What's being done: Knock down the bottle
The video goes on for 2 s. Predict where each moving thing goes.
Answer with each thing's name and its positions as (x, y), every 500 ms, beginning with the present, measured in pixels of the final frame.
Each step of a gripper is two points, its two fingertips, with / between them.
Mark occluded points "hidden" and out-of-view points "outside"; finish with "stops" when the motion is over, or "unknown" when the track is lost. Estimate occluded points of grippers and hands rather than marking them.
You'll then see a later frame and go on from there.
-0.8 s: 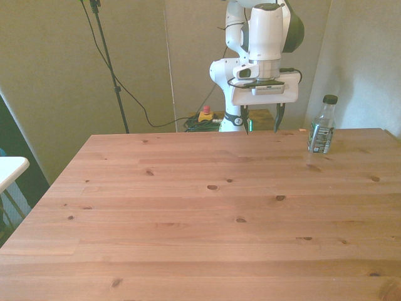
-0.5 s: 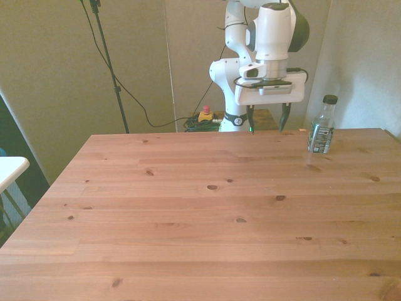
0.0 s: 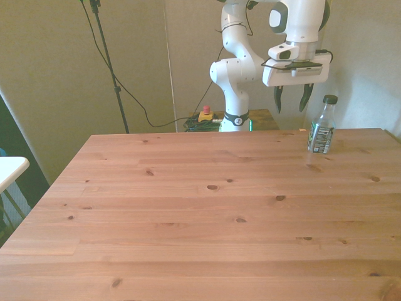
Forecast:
robot gripper: (279, 114)/(301, 111) (312, 106)/(324, 103) (320, 104)/(327, 103) (328, 103)/(331, 102) (330, 108)/(332, 108)

